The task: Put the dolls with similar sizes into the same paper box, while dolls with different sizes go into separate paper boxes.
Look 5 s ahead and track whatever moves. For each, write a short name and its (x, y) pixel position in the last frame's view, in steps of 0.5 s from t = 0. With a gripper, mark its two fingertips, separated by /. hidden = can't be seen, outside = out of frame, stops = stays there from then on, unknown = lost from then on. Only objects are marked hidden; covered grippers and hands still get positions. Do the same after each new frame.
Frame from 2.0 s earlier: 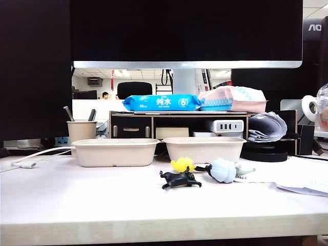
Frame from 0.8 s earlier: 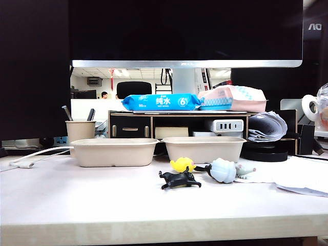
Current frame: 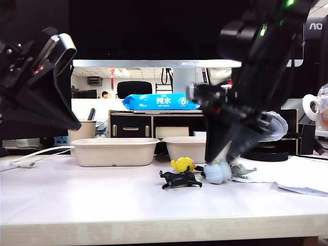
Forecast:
light blue round doll: (217, 171) (220, 168) (184, 109) (111, 144) hidden hidden hidden hidden hidden hidden hidden
yellow-headed doll: (184, 165) (186, 165) (187, 165) (187, 165) (187, 165) (187, 165) (188, 165) (191, 165) (191, 165) (180, 165) (138, 151)
gray striped cat doll: (240, 170) (242, 169) (242, 169) (242, 169) (242, 169) (242, 169) (243, 169) (244, 170) (245, 168) (245, 166) (231, 137)
robot's left gripper: (79, 129)/(80, 128) (81, 124)/(83, 122) (81, 124)/(84, 121) (86, 115)/(89, 113) (131, 135)/(146, 124) (151, 160)/(182, 149) (158, 168)/(189, 159) (179, 170)/(212, 156) (178, 174)/(203, 169) (173, 174)/(184, 174) (139, 142)/(149, 143)
robot's right gripper: (208, 162)/(226, 164) (209, 175)/(222, 175) (169, 110)/(181, 115) (111, 111)/(130, 118) (169, 100)/(188, 105) (231, 134)/(253, 136) (233, 155)/(256, 156) (232, 174)/(255, 174) (240, 176)/(255, 175) (245, 175)/(252, 175) (215, 128)/(221, 128)

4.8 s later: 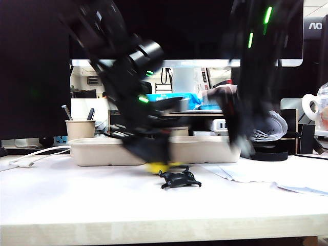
yellow-headed doll: (160, 165) (112, 133) (104, 134) (109, 141) stops
gray striped cat doll: (243, 146) (217, 127) hidden hidden hidden hidden hidden hidden hidden hidden hidden
black animal doll: (180, 179) (180, 179) (180, 179) (180, 179) (177, 179) (172, 179) (175, 172) (180, 168) (181, 169) (189, 152) (198, 135)
robot's left gripper: (157, 170)/(167, 171) (111, 108)/(120, 110) (95, 134)/(114, 137) (72, 110)/(101, 113) (32, 45)/(65, 48) (27, 41)/(61, 43) (24, 44)/(57, 47) (21, 47)/(55, 50) (20, 48)/(54, 50) (18, 49)/(52, 52) (25, 42)/(31, 41)
robot's right gripper: (232, 150)/(238, 150) (202, 116)/(207, 117) (194, 116)/(209, 119) (176, 133)/(186, 138) (178, 171)/(187, 175) (174, 180)/(179, 180) (167, 174)/(170, 173) (186, 128)/(189, 127) (179, 163)/(187, 163) (177, 172)/(180, 171) (177, 109)/(181, 109)

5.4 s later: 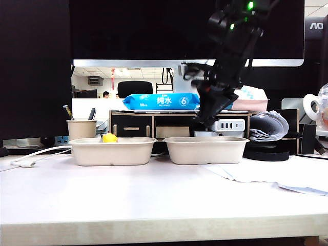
robot's right gripper: (200, 122)/(205, 121) (189, 110)/(190, 110) (191, 3)/(191, 3) outside outside outside outside outside outside outside outside

